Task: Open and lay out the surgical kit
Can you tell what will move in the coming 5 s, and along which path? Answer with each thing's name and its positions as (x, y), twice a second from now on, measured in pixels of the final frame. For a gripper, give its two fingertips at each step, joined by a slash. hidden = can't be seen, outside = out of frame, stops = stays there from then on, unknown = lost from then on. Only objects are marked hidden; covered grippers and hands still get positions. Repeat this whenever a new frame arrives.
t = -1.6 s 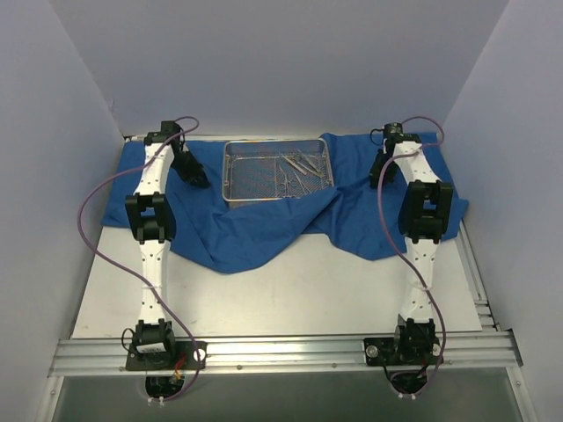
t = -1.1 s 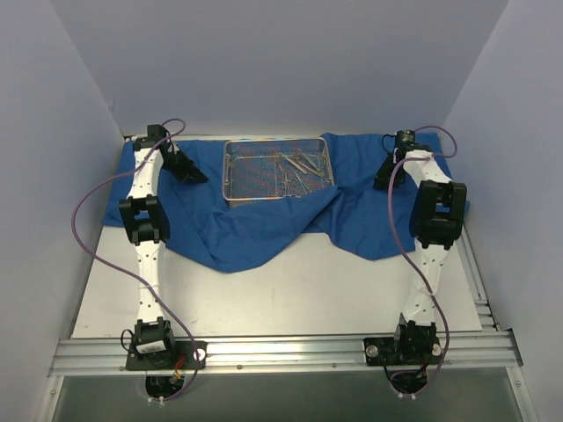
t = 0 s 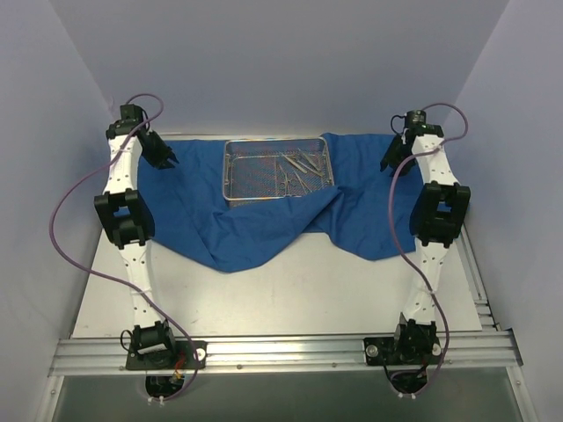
blue surgical drape: (281, 199) (281, 199) (281, 199) (281, 199) (281, 199) (281, 199) (281, 199) (281, 199) (280, 200) (271, 210) (267, 215)
left gripper: (172, 167)/(178, 162) (170, 183)/(175, 180) (161, 179)/(172, 173) (152, 178)/(174, 165) (159, 190)/(184, 179) (171, 194)/(191, 189) (176, 197)/(188, 195) (168, 205)/(174, 204) (155, 217)/(158, 216) (116, 245)/(131, 240) (126, 249)/(147, 234)
right gripper: (381, 171)/(390, 175) (389, 189)/(394, 192) (382, 187)/(393, 191) (361, 179)/(383, 187) (351, 182)/(374, 190) (355, 185)/(378, 194) (358, 185)/(380, 194) (356, 186)/(378, 196) (354, 188)/(375, 198) (348, 196)/(371, 206) (372, 212)/(396, 222)

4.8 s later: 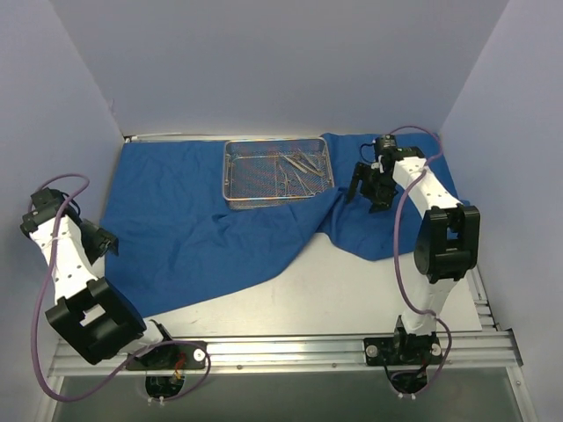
blue surgical drape: (267, 215) (267, 215) (267, 215) (267, 215) (270, 218) (283, 225) (284, 226) (285, 228) (284, 236) (285, 241) (285, 241)
left gripper: (95, 262)/(117, 254) (148, 235)/(167, 218) (162, 222)/(179, 208) (165, 222)/(182, 209) (167, 225)/(183, 211) (152, 230)/(170, 216) (152, 223)/(169, 210) (152, 217)/(169, 203) (149, 209)/(167, 195) (152, 210)/(171, 196) (175, 205)/(179, 203)
right gripper: (347, 201)/(370, 212) (385, 219)/(408, 228) (393, 228)/(410, 234) (411, 243)/(414, 245) (469, 256)/(473, 258) (427, 211)/(442, 222) (332, 234)/(341, 239) (261, 259)/(265, 259) (241, 293)/(246, 293) (269, 234)/(279, 232) (351, 183)/(357, 185)

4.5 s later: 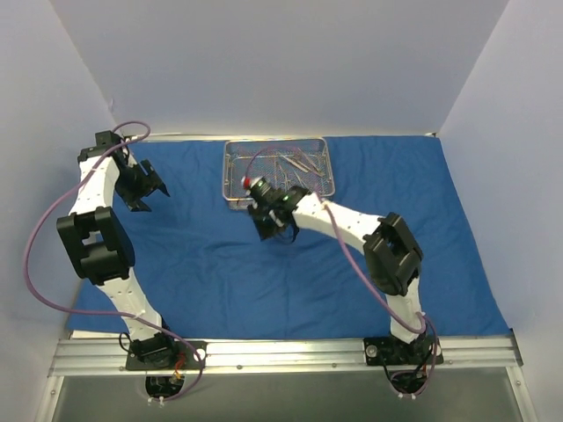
left gripper: (150, 210)/(170, 195) (174, 204)/(179, 202) (183, 217)/(188, 214) (187, 209)/(191, 207) (189, 205)/(193, 202) (185, 212)/(192, 207) (188, 202)/(193, 198) (190, 192)/(195, 189) (185, 184)/(191, 179) (184, 175)/(193, 167) (178, 193)/(193, 179)
right gripper: (261, 239)/(272, 236) (351, 181)/(356, 183) (357, 206)/(362, 207) (355, 199)/(360, 200) (355, 196)/(360, 197) (358, 201)/(364, 203) (360, 192)/(365, 194) (362, 184)/(366, 185) (361, 179)/(367, 182) (368, 185)/(374, 188) (370, 217)/(376, 218)

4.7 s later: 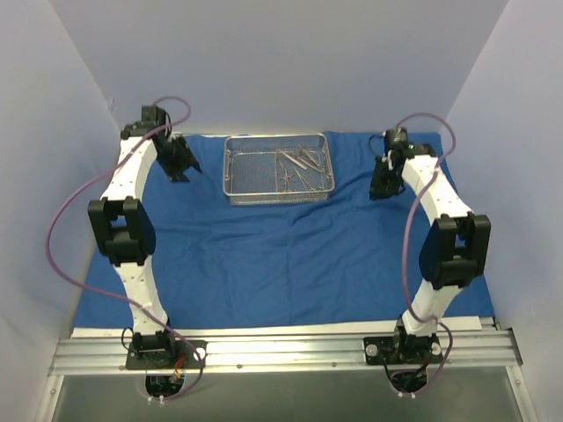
left gripper: (188, 181)/(201, 171) (171, 200)/(188, 185) (154, 218)/(174, 198) (155, 222)/(176, 201) (157, 223)/(178, 203) (160, 204)/(183, 186) (176, 201)/(200, 187) (184, 204)/(208, 192) (181, 209)/(204, 196) (179, 205)/(202, 192) (197, 192)/(220, 181)
right gripper: (369, 198)/(376, 199) (371, 230)/(376, 230) (372, 261)/(376, 262) (339, 228)/(345, 228) (317, 263)/(322, 263) (294, 227)/(308, 226) (339, 205)/(347, 207) (384, 220)/(390, 222) (403, 227)/(410, 230) (362, 185)/(376, 190) (321, 161)/(341, 166)

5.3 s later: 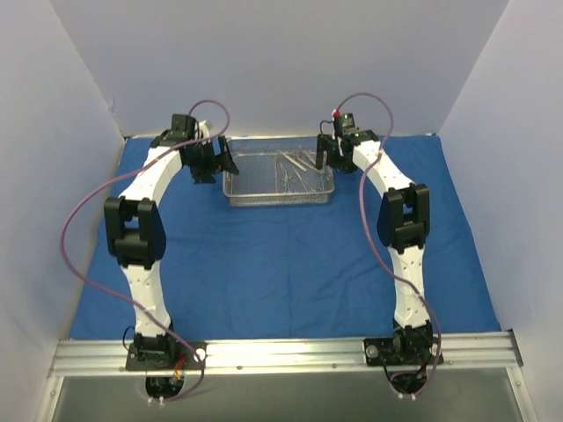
wire mesh instrument tray: (278, 171) (278, 171) (279, 169) (297, 168) (338, 199) (360, 238) (366, 243) stops
small ring-handled steel forceps: (286, 175) (286, 175) (287, 174) (306, 173) (347, 204) (367, 245) (358, 248) stops
left gripper: (215, 182)/(238, 173) (217, 178)/(238, 173) (225, 176)/(235, 174) (243, 171)/(247, 169) (283, 187)/(287, 186) (310, 213)/(314, 211) (308, 219)/(322, 222) (288, 196)/(308, 200) (237, 186)/(261, 184) (220, 183)/(248, 181) (220, 183)/(247, 181)
right gripper: (318, 169)/(339, 172) (318, 171)/(335, 174) (325, 172)/(333, 173) (348, 176)/(353, 177) (392, 221)/(396, 222) (410, 268)/(415, 271) (400, 252)/(421, 265) (393, 227)/(415, 239) (364, 230)/(379, 239) (357, 239)/(368, 246) (361, 243)/(367, 246)

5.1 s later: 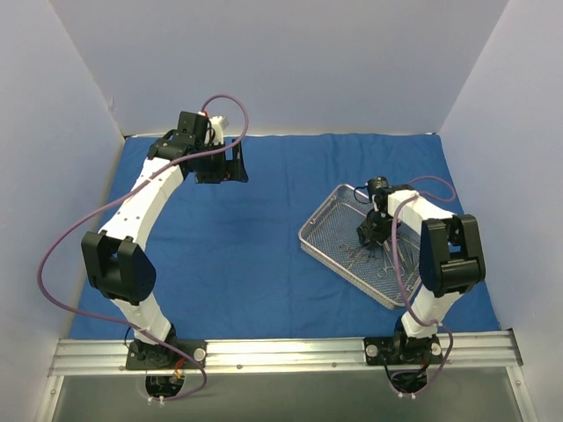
small ring-handled steel forceps: (355, 249) (356, 249) (350, 227) (319, 195) (302, 196) (294, 195) (283, 189) (268, 188) (259, 208) (251, 256) (250, 280)
left gripper: (220, 183)/(247, 181) (222, 184)/(249, 182) (241, 186)/(264, 185) (274, 199)/(291, 198) (276, 203)/(291, 202) (271, 202)/(286, 201) (257, 197)/(274, 195) (232, 190)/(253, 185) (199, 187)/(221, 180) (193, 195)/(215, 186) (193, 203)/(215, 194)
right gripper: (362, 244)/(367, 246) (363, 243)/(367, 245) (353, 215)/(356, 217) (322, 180)/(324, 182) (302, 179)/(305, 181) (292, 177)/(295, 179) (284, 173)/(286, 175) (275, 175)/(277, 178) (261, 193)/(264, 195) (249, 241)/(252, 241) (247, 265)/(251, 265)

